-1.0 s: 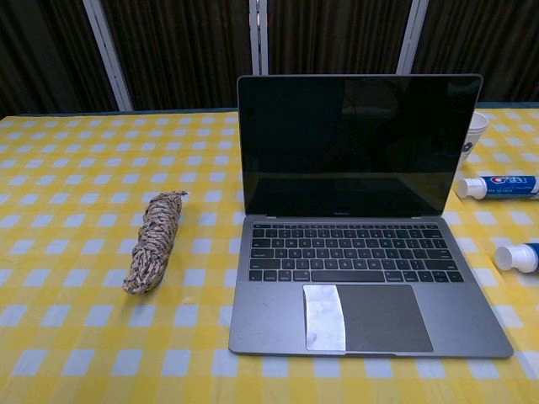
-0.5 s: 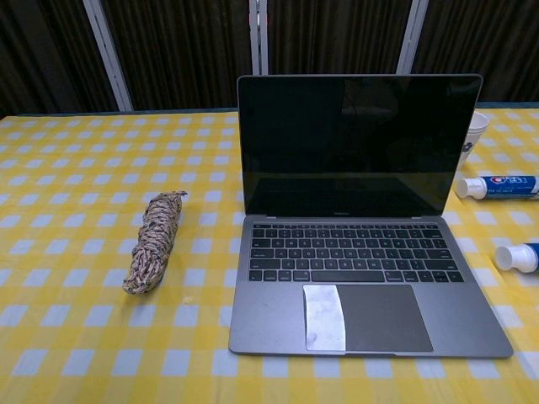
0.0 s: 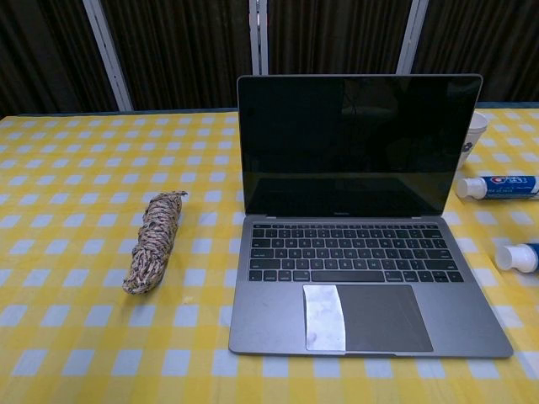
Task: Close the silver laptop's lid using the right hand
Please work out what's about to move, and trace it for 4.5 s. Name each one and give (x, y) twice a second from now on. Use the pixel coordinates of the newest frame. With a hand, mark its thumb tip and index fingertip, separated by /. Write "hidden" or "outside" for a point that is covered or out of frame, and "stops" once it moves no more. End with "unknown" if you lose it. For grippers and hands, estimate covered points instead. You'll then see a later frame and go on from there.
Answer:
silver laptop: (362, 216) (362, 216) (362, 216) (363, 219) (365, 237) (367, 284) (369, 287) (367, 287) (363, 288) (362, 288)
five-fingered robot hand: outside (456, 55)/(410, 18) (426, 48)/(374, 63) (416, 48)/(356, 78) (430, 72)/(363, 112) (459, 168)/(387, 206) (470, 241)/(396, 267) (491, 292)/(415, 311) (501, 315)/(423, 328) (520, 142)/(484, 133)

